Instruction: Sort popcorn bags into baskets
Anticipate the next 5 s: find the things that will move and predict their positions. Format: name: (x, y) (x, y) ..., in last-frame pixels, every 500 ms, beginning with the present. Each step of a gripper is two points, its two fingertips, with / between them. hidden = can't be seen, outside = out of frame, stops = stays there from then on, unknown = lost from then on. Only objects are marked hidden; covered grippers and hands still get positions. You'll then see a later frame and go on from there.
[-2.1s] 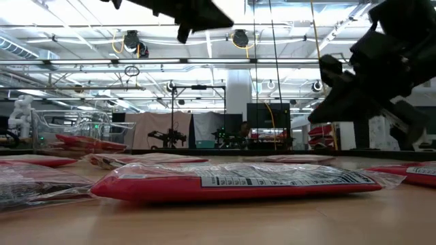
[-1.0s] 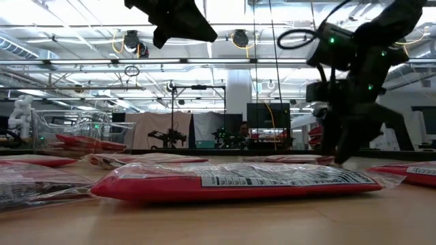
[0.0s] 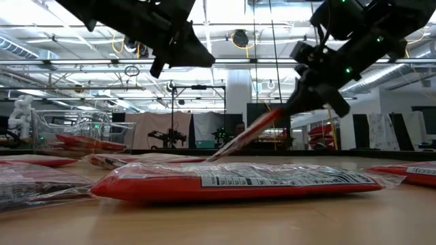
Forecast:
red popcorn bag: (246, 135) (248, 122) (248, 123) (247, 124) (247, 124) (248, 105) (261, 48) (271, 10) (271, 7) (277, 21) (275, 30)
robot's left gripper: (212, 63)/(214, 60) (210, 69)/(221, 58) (237, 88)/(254, 82) (248, 102)/(275, 106) (245, 114)/(263, 119) (256, 107)/(258, 108) (259, 34)/(260, 34) outside outside outside (246, 27)/(257, 16)
robot's right gripper: (281, 115)/(281, 115) (268, 91)/(268, 91) (268, 90)/(268, 90) (269, 92)/(269, 92) (270, 95)/(270, 95) (278, 89)/(278, 89) (301, 72)/(297, 77) (309, 5)/(298, 17) outside (284, 15)/(284, 16) (279, 40)/(279, 40)

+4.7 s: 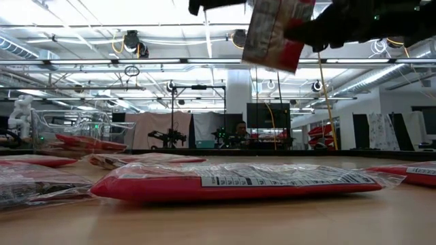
red popcorn bag: (279, 27) (272, 32) (272, 35) (266, 33) (214, 44) (151, 58) (111, 69) (104, 92) (100, 112) (99, 126) (97, 138)
robot's left gripper: (246, 1)/outside (251, 37)/(261, 29) (261, 27)/(263, 26) (257, 29)/(258, 30) (205, 43)/(205, 44) (141, 55)/(138, 57) (114, 70)/(112, 70) (107, 81)/(105, 81) (107, 107)/(105, 107) (106, 111)/(100, 112) (108, 102)/(89, 103)
robot's right gripper: (285, 31)/(285, 31) (277, 37)/(277, 37) (277, 39)/(276, 40) (279, 33)/(277, 36) (289, 52)/(286, 55) (291, 58)/(289, 61) (290, 61)/(289, 63) (291, 63)/(290, 64) stops

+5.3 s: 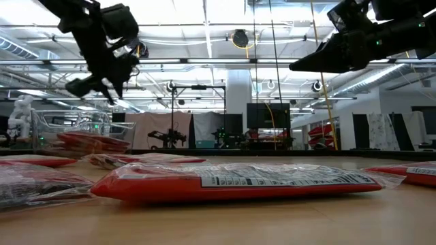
red popcorn bag: hidden hidden hidden hidden hidden hidden hidden (426, 165) (377, 122) (279, 103) (272, 89)
robot's left gripper: (122, 97)/(114, 102) (154, 67)/(154, 67) (182, 54)/(183, 53) (196, 66)/(197, 64) (209, 65)/(210, 63) (217, 54)/(218, 52) (217, 53)/(218, 52) (217, 53)/(218, 51) (221, 46)/(222, 44) (223, 49)/(229, 40) (249, 84)/(264, 76)
robot's right gripper: (292, 66)/(290, 66) (291, 71)/(291, 76) (324, 68)/(318, 77) (343, 104)/(333, 111) outside outside outside outside (353, 103)/(353, 103) (291, 65)/(291, 65) (280, 50)/(280, 50)

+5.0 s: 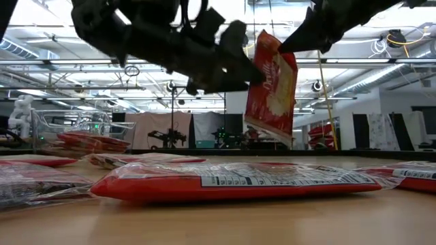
red popcorn bag: (272, 89) (270, 102) (268, 101) (253, 96) (237, 101) (222, 106) (220, 106) (221, 107) (227, 110) (234, 74) (232, 32)
robot's left gripper: (249, 84)/(264, 76) (259, 88)/(260, 88) (260, 88)/(260, 87) (240, 81)/(240, 81) (228, 83)/(228, 83) (215, 90)/(215, 90) (215, 90)/(215, 90) (215, 90)/(215, 90) (204, 81)/(210, 85) (190, 57)/(200, 62) (211, 47)/(222, 40)
robot's right gripper: (280, 50)/(280, 50) (284, 66)/(284, 66) (284, 67)/(284, 67) (285, 68)/(286, 70) (284, 83)/(285, 86) (267, 76)/(269, 78) (243, 88)/(248, 89) (242, 96)/(243, 96) (243, 98)/(243, 98) (248, 66)/(248, 66) (250, 25)/(250, 25)

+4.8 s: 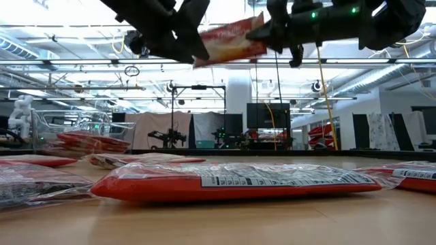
red popcorn bag: (230, 43) (235, 15) (235, 2) (239, 2) (242, 1) hidden hidden hidden hidden (243, 5) (210, 19)
robot's left gripper: (195, 60)/(208, 57) (224, 42)/(231, 31) (221, 14)/(224, 2) (228, 9)/outside outside outside outside outside outside outside (201, 17)/(201, 16)
robot's right gripper: (247, 38)/(247, 39) (254, 14)/(254, 14) outside outside outside outside outside outside outside outside/(255, 9) (258, 39)/(263, 48)

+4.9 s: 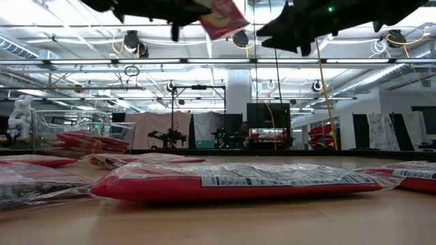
red popcorn bag: (221, 14) (168, 41) (127, 69) (106, 93) (101, 102) (95, 105) (91, 116) (91, 131) stops
robot's left gripper: (210, 13)/(211, 12) (163, 42)/(163, 41) (123, 68)/(124, 67) (105, 89)/(106, 88) (99, 99)/(100, 98) (93, 101)/(94, 100) (89, 107)/(94, 106) (83, 108)/(89, 108) (135, 84)/(138, 83) (174, 38)/(174, 34) (171, 17)/(170, 9)
robot's right gripper: (257, 33)/(262, 43) (261, 50)/(265, 57) (271, 54)/(270, 64) (276, 54)/(273, 64) (276, 55)/(273, 64) (276, 55)/(273, 65) (276, 55)/(273, 65) (276, 54)/(273, 64) (278, 56)/(274, 67) (291, 42)/(286, 59) (341, 49)/(328, 72)

